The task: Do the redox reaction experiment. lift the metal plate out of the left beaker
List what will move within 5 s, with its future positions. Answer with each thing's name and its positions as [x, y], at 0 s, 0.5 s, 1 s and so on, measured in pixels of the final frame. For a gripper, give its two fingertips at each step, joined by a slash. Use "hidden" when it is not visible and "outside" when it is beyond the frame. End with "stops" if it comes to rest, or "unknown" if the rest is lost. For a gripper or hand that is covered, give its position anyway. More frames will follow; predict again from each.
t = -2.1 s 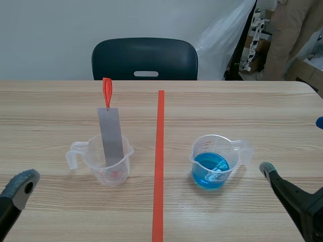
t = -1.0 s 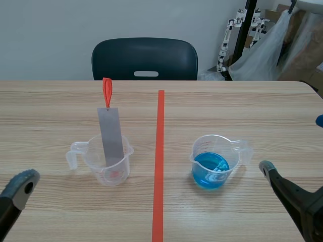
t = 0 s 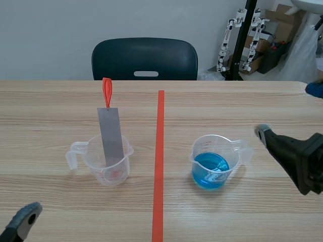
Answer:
robot's left gripper: outside/[27, 203] outside outside [23, 233]/outside [29, 214]/[63, 225] [29, 214]/[63, 225] [26, 213]/[60, 224] [25, 213]/[60, 223] stops
robot's right gripper: [267, 125]/[316, 88] [241, 94]/[276, 42] [197, 90]/[231, 40] [197, 116]/[229, 85] [163, 109]/[193, 82] [138, 109]/[166, 85] [113, 119]/[142, 93] [107, 119]/[137, 96] [91, 121]/[122, 99] [100, 119]/[114, 108] [104, 116]/[105, 115]

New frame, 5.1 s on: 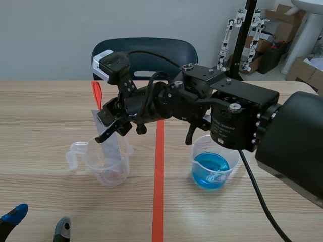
metal plate with red loop: [106, 135] [105, 138] [103, 135] [93, 131] [94, 137] [83, 118] [71, 76] [59, 37] [21, 10] hidden hidden
robot's right gripper: [104, 116]/[105, 115] [96, 125]/[96, 125] [103, 119]/[104, 119] [85, 109]/[86, 109] [89, 123]/[90, 123] [86, 113]/[86, 112] [64, 58]/[65, 57] outside outside outside outside

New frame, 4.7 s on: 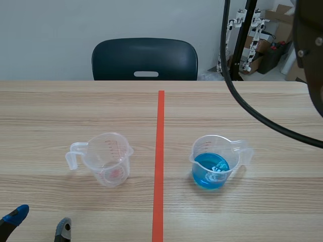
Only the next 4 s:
robot's right gripper: outside [77, 12]/[78, 12] [65, 59]/[66, 58] [67, 50]/[68, 50] stops

